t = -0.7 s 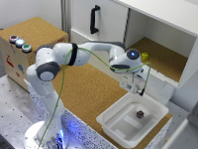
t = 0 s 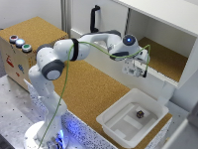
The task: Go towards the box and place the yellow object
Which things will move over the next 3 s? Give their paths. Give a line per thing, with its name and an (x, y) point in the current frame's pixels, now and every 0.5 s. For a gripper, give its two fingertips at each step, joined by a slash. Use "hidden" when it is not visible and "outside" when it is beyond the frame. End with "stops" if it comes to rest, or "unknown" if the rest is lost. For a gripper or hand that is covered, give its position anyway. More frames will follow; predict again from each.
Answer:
yellow cube: hidden (144, 56) (144, 56) (146, 57) (146, 57) (148, 60) (144, 69)
gripper: (141, 62)/(130, 58) (147, 57)/(136, 53) (150, 57)/(140, 52) (151, 57)/(143, 53) (150, 57)/(145, 54) (150, 60)/(146, 58) (146, 70)/(142, 67)

